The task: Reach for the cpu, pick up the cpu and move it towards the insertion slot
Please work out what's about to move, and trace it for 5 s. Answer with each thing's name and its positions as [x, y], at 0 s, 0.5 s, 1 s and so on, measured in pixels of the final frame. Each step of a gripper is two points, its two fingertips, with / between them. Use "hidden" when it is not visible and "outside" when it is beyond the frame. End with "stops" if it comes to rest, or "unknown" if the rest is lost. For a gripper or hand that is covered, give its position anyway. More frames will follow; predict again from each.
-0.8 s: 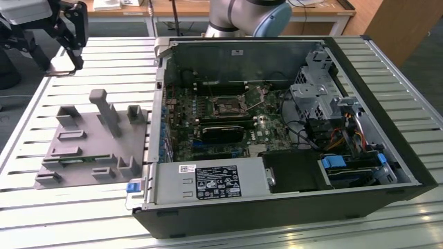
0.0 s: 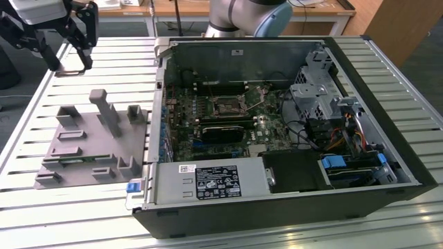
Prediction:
square metallic CPU: [71, 66] [77, 66] [84, 65] [90, 65] [97, 65] [104, 64] [112, 63] [123, 62] [129, 61] [136, 60] [141, 57]
black two-finger gripper: [56, 68]/[89, 67] [63, 68]/[95, 67] [69, 68]/[101, 67] [76, 68]/[108, 67] [82, 68]/[114, 66] [89, 67]/[121, 66] [98, 67]/[129, 65] [108, 66]/[139, 64] [114, 64]/[145, 63] [121, 63]/[152, 62] [127, 61]/[157, 59]

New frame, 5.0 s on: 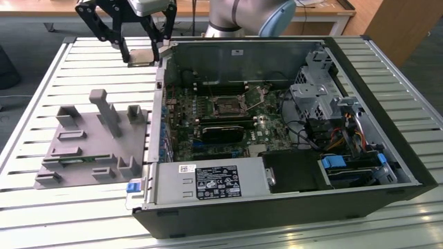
square metallic CPU: [141, 57] [146, 55] [150, 52] [154, 49] [161, 48] [167, 46] [175, 45] [184, 44] [193, 44] [203, 44] [210, 43]
black two-finger gripper: [127, 61]/[157, 59] [131, 58]/[161, 57] [135, 56]/[165, 54] [140, 53]/[169, 52] [147, 51]/[175, 50] [154, 49]/[182, 49] [162, 48]/[189, 48] [171, 48]/[198, 47] [180, 47]/[208, 47] [190, 47]/[217, 46] [197, 47]/[224, 46]

